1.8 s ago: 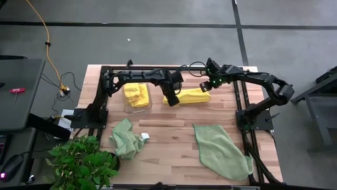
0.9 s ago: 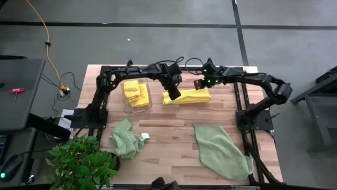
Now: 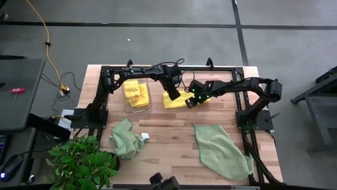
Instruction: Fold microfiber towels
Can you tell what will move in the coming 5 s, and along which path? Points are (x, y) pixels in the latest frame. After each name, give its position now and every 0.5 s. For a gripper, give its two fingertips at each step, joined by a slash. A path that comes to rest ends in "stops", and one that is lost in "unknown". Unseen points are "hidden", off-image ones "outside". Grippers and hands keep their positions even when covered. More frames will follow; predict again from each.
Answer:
yellow microfiber towel: (186, 99) (186, 99) (186, 99) (186, 99) (189, 99) (194, 100) stops
robot's left gripper: (174, 93)/(174, 93) (176, 92)/(176, 92) (184, 97)/(184, 97) (175, 100)/(175, 100) (172, 99)/(172, 99) (173, 98)/(173, 98) (170, 95)/(170, 95) (168, 95)/(168, 95) (167, 95)/(167, 95) (167, 96)/(167, 96) (170, 100)/(170, 100)
robot's right gripper: (191, 104)/(195, 102) (201, 97)/(205, 94) (202, 97)/(206, 96) (203, 97)/(206, 96) (204, 100)/(208, 98) (210, 100)/(214, 99) (212, 94)/(216, 94) (216, 94)/(220, 94) (218, 98)/(222, 98) (213, 102)/(217, 101) (213, 101)/(217, 101)

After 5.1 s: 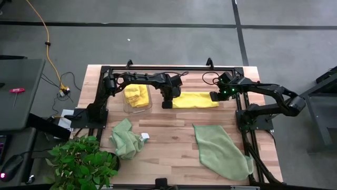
yellow microfiber towel: (195, 100) (195, 100) (195, 100) (195, 100) (194, 99) (190, 98) (187, 97) stops
robot's left gripper: (171, 100)/(171, 100) (171, 100)/(171, 100) (171, 100)/(171, 100) (171, 100)/(171, 100) (174, 99)/(174, 99) (174, 100)/(174, 100) (174, 100)/(174, 100) (174, 100)/(174, 100) (173, 99)/(173, 99) (178, 88)/(178, 88) (185, 92)/(185, 93)
robot's right gripper: (212, 101)/(216, 101) (214, 99)/(218, 99) (210, 101)/(214, 101) (210, 100)/(212, 101) (210, 95)/(210, 95) (200, 92)/(200, 92) (187, 94)/(187, 94) (182, 96)/(184, 97) (181, 92)/(185, 93) (190, 82)/(194, 81) (190, 89)/(193, 88)

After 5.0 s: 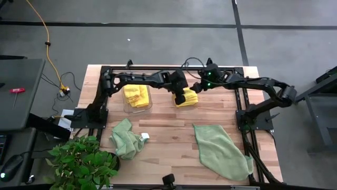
yellow microfiber towel: (186, 97) (187, 98) (187, 100) (187, 100) (187, 100) (187, 100) (187, 100) (184, 110) stops
robot's left gripper: (185, 92)/(185, 93) (180, 101)/(180, 101) (181, 114)/(181, 114) (186, 114)/(186, 114) (179, 79)/(179, 79) (169, 90)/(169, 90) (170, 91)/(170, 91) (170, 93)/(170, 93) (170, 92)/(170, 92) (176, 95)/(177, 99) (177, 110)/(175, 116)
robot's right gripper: (190, 89)/(193, 88) (188, 98)/(193, 97) (189, 99)/(194, 96) (190, 96)/(193, 92) (184, 88)/(188, 86) (191, 84)/(193, 83) (192, 87)/(193, 86) (177, 99)/(177, 98) (187, 89)/(188, 89) (197, 79)/(198, 79) (206, 79)/(207, 79)

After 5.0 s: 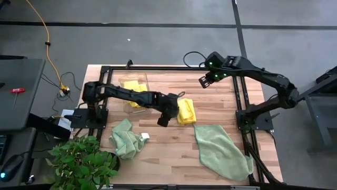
yellow microfiber towel: (185, 111) (185, 111) (185, 111) (184, 111) (184, 111) (186, 111) (189, 112) (177, 85) (147, 77) (140, 85) (138, 87)
robot's left gripper: (177, 110)/(175, 116) (179, 106)/(176, 113) (181, 110)/(177, 116) (181, 108)/(176, 114) (180, 108)/(175, 113) (181, 110)/(176, 113) (183, 110)/(183, 110) (172, 80)/(172, 80) (143, 73)/(143, 73) (137, 84)/(137, 84) (138, 84)/(138, 84)
robot's right gripper: (206, 79)/(207, 79) (210, 92)/(214, 91) (211, 97)/(215, 94) (210, 96)/(215, 94) (210, 96)/(215, 94) (210, 96)/(214, 94) (210, 95)/(215, 93) (209, 94)/(214, 91) (207, 95)/(213, 92) stops

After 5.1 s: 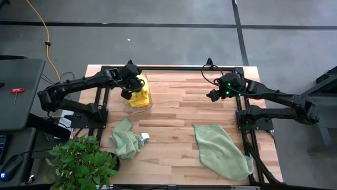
robot's left gripper: (140, 83)/(140, 83) (139, 86)/(139, 86) (137, 85)/(137, 85) (135, 90)/(133, 94) (135, 85)/(133, 92) (137, 90)/(137, 91) (134, 95)/(134, 95) (154, 88)/(154, 88) (182, 120)/(182, 120) (193, 133)/(193, 133) (184, 137)/(184, 137)
robot's right gripper: (207, 95)/(212, 94) (206, 95)/(211, 93) (206, 95)/(211, 93) (206, 95)/(211, 93) (206, 95)/(211, 93) (206, 95)/(211, 93) (205, 95)/(210, 93) (206, 103)/(208, 99) (211, 114)/(212, 109) (214, 126)/(215, 123) (211, 133)/(211, 133)

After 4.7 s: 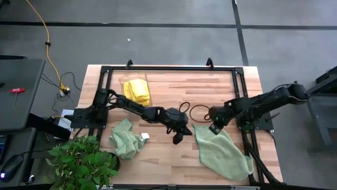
green microfiber towel: (221, 153) (221, 153) (207, 135) (200, 127) (200, 127) (200, 127) (200, 127) (200, 127) (200, 127) (200, 127) (201, 130)
robot's left gripper: (192, 135)/(192, 135) (178, 133)/(178, 133) (176, 124)/(176, 124) (183, 106)/(183, 107) (185, 97)/(187, 101) (180, 93)/(184, 96) (176, 97)/(179, 100) (181, 100)/(182, 102) (190, 115)/(190, 115) (174, 110)/(174, 110) (172, 118)/(172, 118)
robot's right gripper: (215, 127)/(215, 127) (208, 135)/(208, 134) (189, 114)/(189, 114) (192, 95)/(192, 95) (199, 92)/(199, 92) (198, 90)/(198, 90) (197, 88)/(197, 88) (206, 105)/(206, 105) (206, 99)/(206, 99) (193, 95)/(193, 95) (185, 109)/(185, 109)

